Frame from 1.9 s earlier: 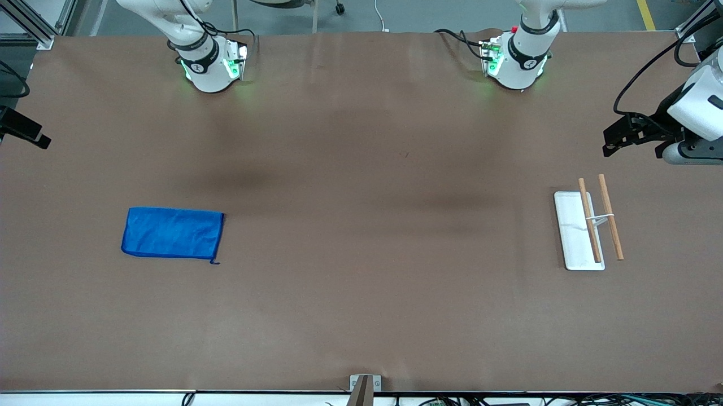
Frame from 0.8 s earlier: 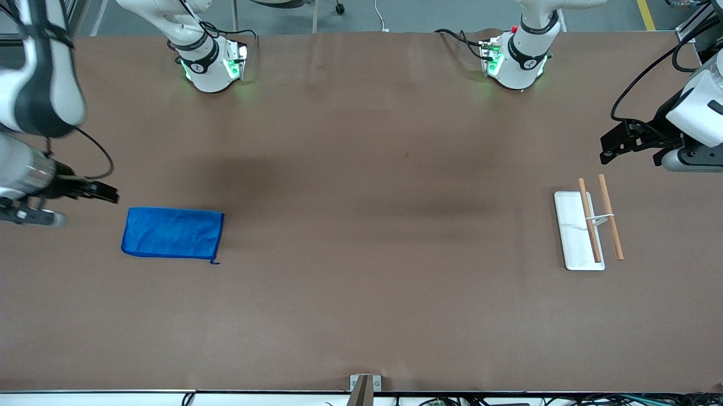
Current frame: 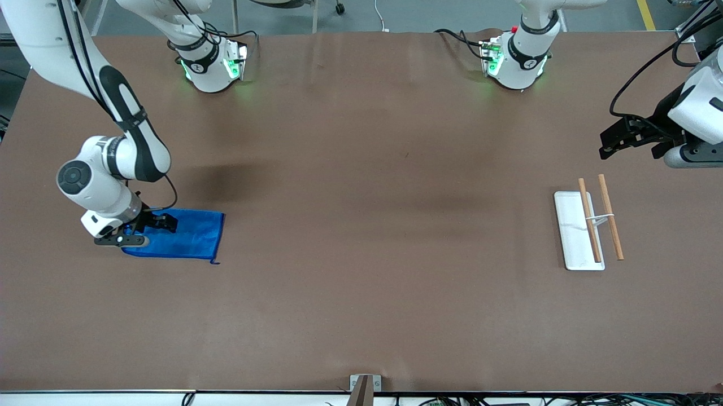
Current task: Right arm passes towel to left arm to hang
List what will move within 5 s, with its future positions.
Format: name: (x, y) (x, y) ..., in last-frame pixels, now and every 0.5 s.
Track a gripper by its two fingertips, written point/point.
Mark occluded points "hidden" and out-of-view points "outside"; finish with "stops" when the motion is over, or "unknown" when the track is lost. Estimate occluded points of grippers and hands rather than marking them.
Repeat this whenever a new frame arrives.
blue towel: (173, 233) (173, 233) (175, 235) (182, 231) (202, 223) (280, 213) (329, 187) (378, 160) (420, 141) (427, 141) (430, 143)
robot's left gripper: (604, 155)/(651, 154) (603, 157)/(651, 156) (603, 166)/(650, 166) (601, 164)/(648, 164) (585, 150)/(628, 156) (545, 128)/(574, 142) (502, 115)/(513, 131) (479, 124)/(480, 135) (463, 140)/(460, 147) (436, 157)/(434, 161) (439, 161)/(438, 162)
robot's right gripper: (142, 229)/(171, 229) (150, 230)/(176, 229) (164, 231)/(169, 232) (167, 225)/(168, 225) (185, 216)/(187, 216) (269, 207)/(271, 207) (356, 167)/(357, 167) (404, 133)/(405, 133) (418, 135)/(418, 135) (428, 135)/(428, 135) (430, 133)/(430, 133)

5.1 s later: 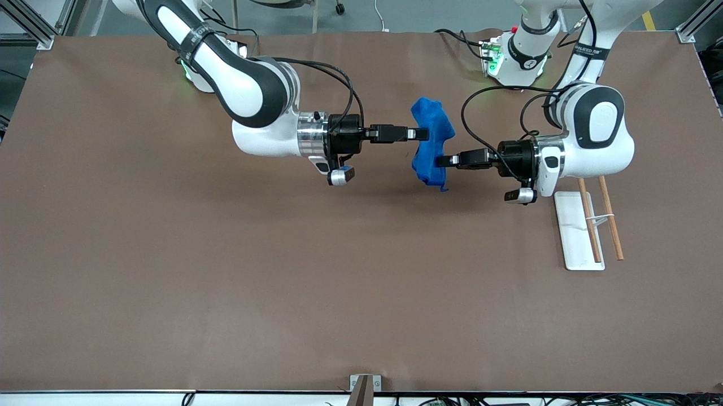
blue towel: (430, 143) (432, 149) (426, 167) (496, 196) (549, 205) (594, 212) (610, 214) (601, 214) (589, 215) stops
robot's left gripper: (439, 161)/(439, 162) (446, 164)/(445, 164) (455, 164)/(455, 164) (498, 174)/(499, 174) (584, 183)/(584, 183) (652, 195)/(652, 195) (658, 201)/(659, 201) (666, 203)/(667, 202) (671, 212)/(683, 209) (674, 218)/(706, 213) (671, 183)/(712, 186)
robot's right gripper: (430, 133)/(430, 133) (429, 134)/(430, 134) (400, 162)/(404, 160) (324, 211)/(338, 205) (230, 229)/(252, 220) (137, 230)/(170, 227) (44, 198)/(84, 200) outside/(34, 153) outside/(27, 141) outside/(40, 144) outside/(39, 147)

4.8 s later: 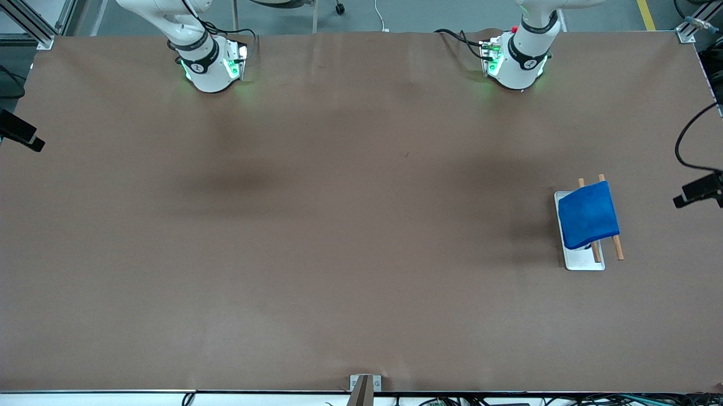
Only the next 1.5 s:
robot's left gripper: (677, 204)/(716, 204) (660, 150)/(704, 150) (645, 141)/(691, 141) (633, 132)/(681, 134)

